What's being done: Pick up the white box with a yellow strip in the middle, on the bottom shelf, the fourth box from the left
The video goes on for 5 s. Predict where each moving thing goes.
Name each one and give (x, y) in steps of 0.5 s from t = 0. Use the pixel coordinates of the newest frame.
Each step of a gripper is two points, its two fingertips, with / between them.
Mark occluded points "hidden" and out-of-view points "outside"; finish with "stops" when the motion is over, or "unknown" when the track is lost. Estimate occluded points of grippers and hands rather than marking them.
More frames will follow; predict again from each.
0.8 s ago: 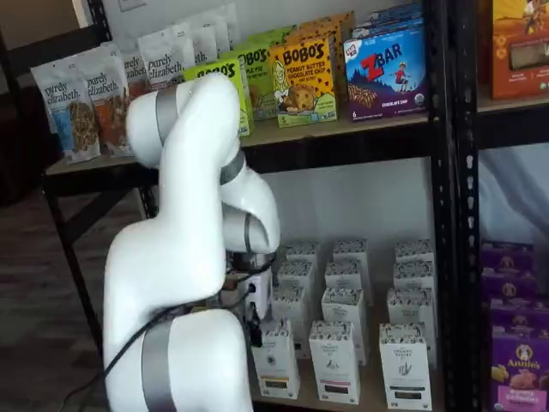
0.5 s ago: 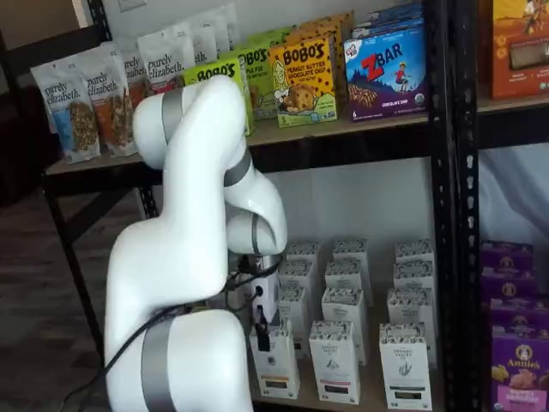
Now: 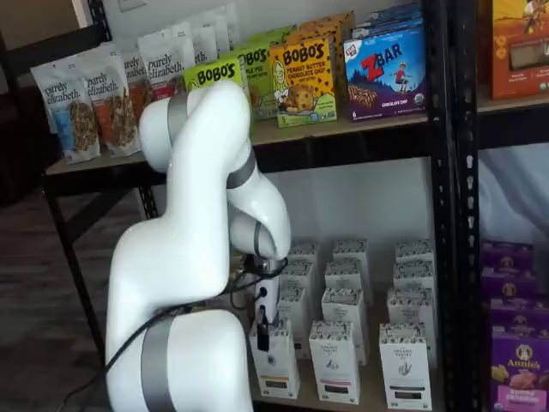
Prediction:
gripper: (264, 339)/(272, 317) (261, 335)/(269, 310) (261, 334)/(270, 307) (268, 332)/(275, 306) (273, 335)/(281, 310) (273, 331)/(280, 306) (272, 334)/(280, 309) (272, 339)/(279, 314) (272, 343)/(280, 319) (273, 345)/(279, 321) (273, 344)/(278, 324)

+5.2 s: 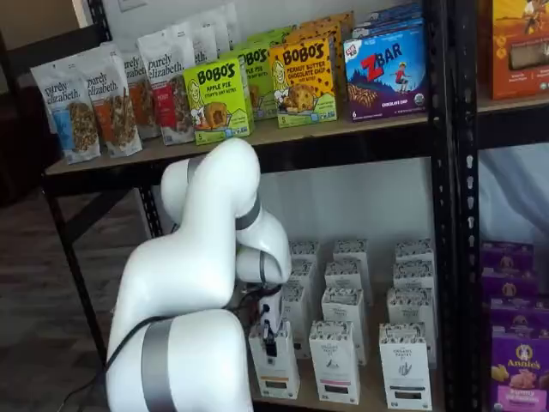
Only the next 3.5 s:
white box with yellow strip: (274, 360) (274, 360) (274, 360) (273, 361) (272, 363) (268, 369) (264, 378) (260, 386)
gripper: (273, 344)/(278, 324) (273, 344)/(279, 325) (274, 343)/(278, 326) (273, 343)/(277, 329) (271, 345)/(275, 330) (267, 353)/(271, 337) (261, 362)/(266, 346) (257, 370)/(262, 352)

